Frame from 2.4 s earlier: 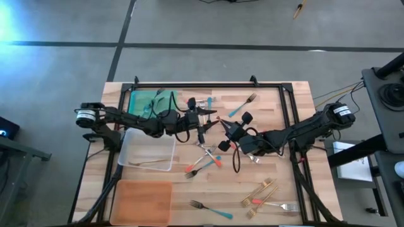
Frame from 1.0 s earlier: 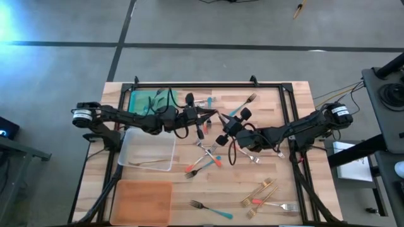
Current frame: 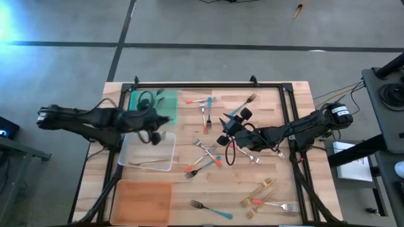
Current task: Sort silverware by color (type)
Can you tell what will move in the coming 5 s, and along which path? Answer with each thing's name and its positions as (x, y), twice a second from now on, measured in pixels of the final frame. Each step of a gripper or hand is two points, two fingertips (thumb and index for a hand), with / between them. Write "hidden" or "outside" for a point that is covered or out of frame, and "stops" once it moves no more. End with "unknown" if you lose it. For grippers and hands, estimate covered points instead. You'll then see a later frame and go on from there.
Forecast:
orange-handled silver fork: (165, 129) (157, 140) (148, 140) (142, 150) (139, 168) (133, 181) (131, 189) hidden hidden (153, 206) (153, 206)
robot's left gripper: (169, 120)/(169, 120) (160, 129)/(160, 129) (149, 126)/(149, 126) (144, 141)/(144, 141) (140, 162)/(140, 162) (131, 171)/(131, 171) (124, 186)/(124, 186) (118, 196)/(118, 196) (132, 192)/(132, 192) (139, 193)/(139, 193) (167, 170)/(167, 170)
robot's right gripper: (220, 117)/(223, 114) (221, 118)/(224, 114) (224, 109)/(227, 105) (232, 93)/(235, 90) (234, 90)/(238, 87) stops

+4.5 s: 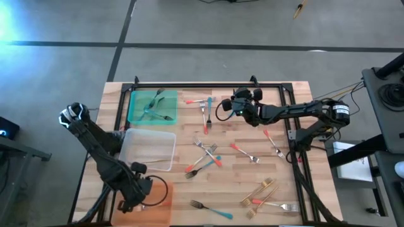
robot's left gripper: (139, 193)/(139, 193) (167, 170)/(167, 170) (185, 174)/(185, 174) (197, 149)/(197, 149) (201, 136)/(201, 136) (201, 136)/(201, 136) (201, 136)/(201, 136) (201, 132)/(202, 135) (200, 138)/(200, 145) stops
robot's right gripper: (234, 89)/(238, 88) (234, 89)/(238, 88) (222, 106)/(225, 104) (215, 124)/(217, 121) (216, 126)/(218, 124) (219, 128)/(221, 126) (234, 148)/(237, 146) (235, 151)/(237, 148) (238, 153)/(240, 150) (238, 151)/(240, 148) (246, 155)/(248, 151)

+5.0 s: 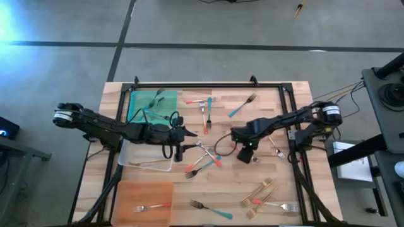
orange-handled silver fork: (245, 153) (246, 153) (245, 151) (223, 124) (215, 123) (206, 118) (205, 118) (205, 119) (195, 122) (185, 126) (179, 129)
robot's left gripper: (197, 136)/(197, 145) (197, 137)/(197, 145) (198, 138)/(198, 146) (200, 135)/(201, 144) (195, 113)/(199, 120) (193, 107)/(199, 114) (195, 106)/(199, 111) (197, 108)/(198, 109) (199, 108)/(199, 108) (195, 108)/(195, 108) (177, 125)/(177, 125)
robot's right gripper: (246, 155)/(248, 151) (245, 153)/(247, 150) (245, 150)/(245, 150) (222, 124)/(222, 124) (212, 114)/(212, 114) (203, 112)/(203, 112) (200, 113)/(200, 113) (200, 113)/(200, 113) (200, 113)/(200, 113) (200, 120)/(203, 114) (209, 120)/(212, 115)

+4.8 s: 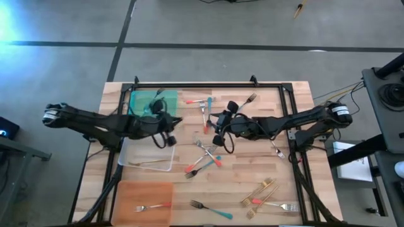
orange-handled silver fork: (179, 129) hidden hidden hidden hidden hidden (158, 204) stops
robot's left gripper: (182, 119)/(182, 119) (169, 141)/(169, 141) (153, 182)/(153, 182) (152, 198)/(152, 198) (152, 199)/(153, 199) (150, 188)/(152, 192) (170, 154)/(173, 158) (175, 145)/(178, 149) (175, 141)/(177, 145) (169, 137)/(172, 141) (169, 137)/(171, 140)
robot's right gripper: (208, 121)/(211, 115) (211, 121)/(213, 115) (216, 122)/(218, 117) (217, 122)/(219, 118) (218, 123)/(220, 118) (227, 129)/(228, 124) (269, 135)/(272, 131) (274, 141)/(277, 137) (269, 144)/(272, 141) (271, 140)/(274, 138) (269, 142)/(270, 141)

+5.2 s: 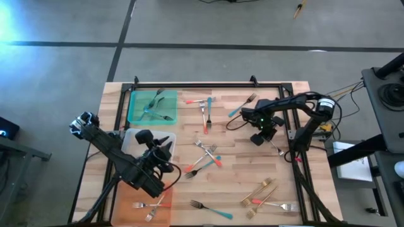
orange-handled silver fork: (272, 143) (247, 126) (222, 122) (221, 121) (220, 120) (219, 118) (218, 118) (217, 120) (216, 123) stops
robot's left gripper: (169, 137)/(171, 140) (173, 135)/(176, 139) (184, 139)/(187, 143) (211, 159)/(212, 164) (207, 123)/(209, 127) (204, 113)/(206, 117) (208, 111)/(210, 115) (207, 108)/(212, 115) (211, 112)/(214, 121) (213, 113)/(215, 117) (217, 114)/(217, 114)
robot's right gripper: (269, 142)/(270, 142) (244, 130)/(244, 130) (221, 120)/(221, 120) (217, 116)/(217, 116) (218, 116)/(218, 116) (218, 114)/(218, 114) (216, 115)/(216, 115) (216, 116)/(216, 116) (214, 118)/(214, 118) stops

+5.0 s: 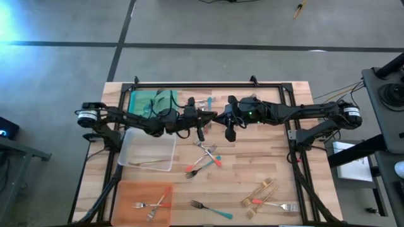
orange-handled silver fork: (214, 124) (199, 124) (159, 147) (150, 170) (142, 192) (140, 195) (143, 189) stops
human hand: outside outside outside outside outside outside (62, 62)/(68, 64) (52, 26)/(58, 25) outside outside outside
robot's left gripper: (217, 114)/(217, 114) (206, 115)/(206, 115) (174, 141)/(174, 141) (163, 176)/(163, 176) (155, 195)/(155, 195) (153, 198)/(154, 200) (168, 183)/(167, 187) (184, 154)/(184, 158) (187, 156)/(187, 160) (190, 158)/(190, 162) (190, 159)/(190, 163)
robot's right gripper: (213, 119)/(213, 119) (219, 123)/(220, 120) (224, 126)/(224, 123) (224, 126)/(225, 123) (225, 127)/(225, 124) (230, 130)/(231, 127) (241, 134)/(243, 131) (258, 155)/(258, 152) (260, 179)/(259, 177) (259, 190)/(259, 188) (260, 194)/(259, 192)

